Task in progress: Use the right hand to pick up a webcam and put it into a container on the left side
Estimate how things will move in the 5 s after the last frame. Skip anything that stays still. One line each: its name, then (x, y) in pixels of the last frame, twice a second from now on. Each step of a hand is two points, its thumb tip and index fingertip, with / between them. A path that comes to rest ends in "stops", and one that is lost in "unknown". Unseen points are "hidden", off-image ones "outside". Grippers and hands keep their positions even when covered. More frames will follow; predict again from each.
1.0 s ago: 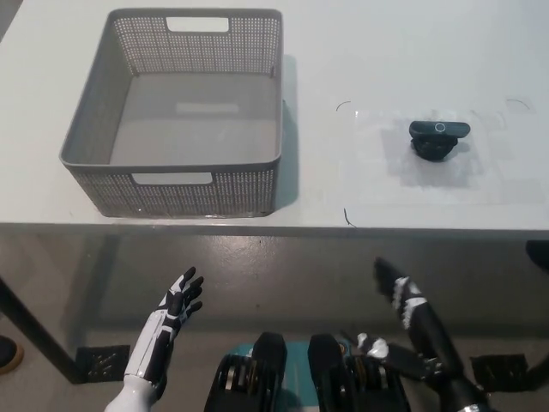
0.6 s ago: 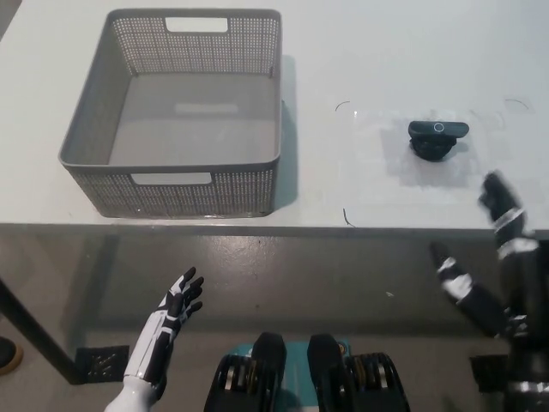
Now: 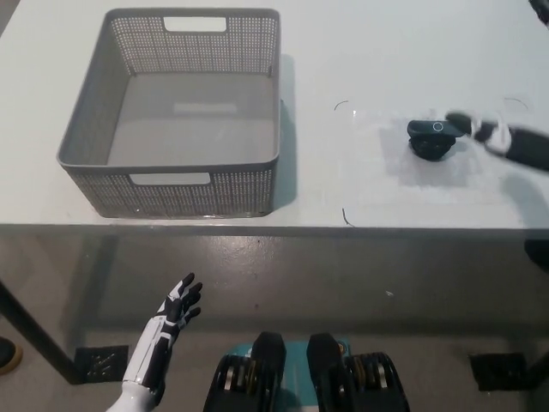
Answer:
black webcam with bundled cable: (438, 139) (438, 139) (438, 139) (438, 139) (438, 139) (441, 140) (440, 139) (435, 116) (437, 45) hidden hidden
left robot hand: (178, 301)/(191, 275) (174, 332)/(189, 306) (174, 331)/(190, 305) (174, 332)/(189, 305) (174, 332)/(189, 305) (173, 330)/(188, 302) (173, 323)/(188, 296) (172, 318)/(187, 292) (172, 318)/(186, 290) (172, 318)/(187, 291) (179, 318)/(193, 291)
right robot hand: (449, 117)/(520, 0) (398, 58)/(446, 0) (393, 89)/(422, 22) (403, 117)/(431, 60) (411, 145)/(434, 97) (422, 164)/(443, 120) (424, 160)/(437, 118) (415, 133)/(425, 93) (416, 63)/(426, 19) outside outside

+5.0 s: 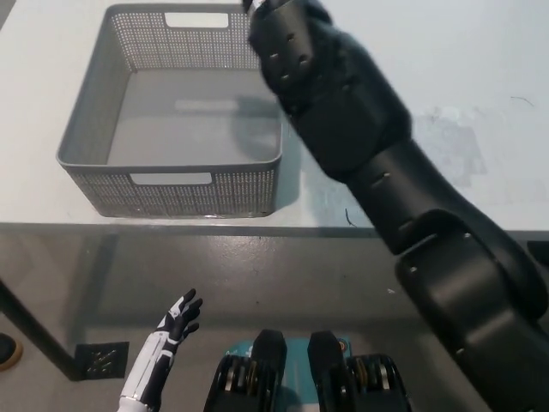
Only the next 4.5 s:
black webcam with bundled cable: hidden (172, 19) (187, 58) (196, 93) (245, 150) stops
left robot hand: (179, 318)/(193, 291) (183, 314)/(196, 287) (186, 312)/(199, 285) (189, 309)/(202, 281) (191, 306)/(204, 278) (190, 310)/(203, 282) (189, 321)/(202, 294) (189, 319)/(201, 291) (187, 316)/(199, 290) (179, 311)/(191, 284)
right robot hand: outside (150, 36)/(155, 0) (168, 73)/(170, 31) (168, 98)/(179, 44) (149, 73)/(183, 0) outside (284, 56)/(358, 25) (387, 237)/(441, 145) (393, 306)/(441, 237) (393, 319)/(437, 256)

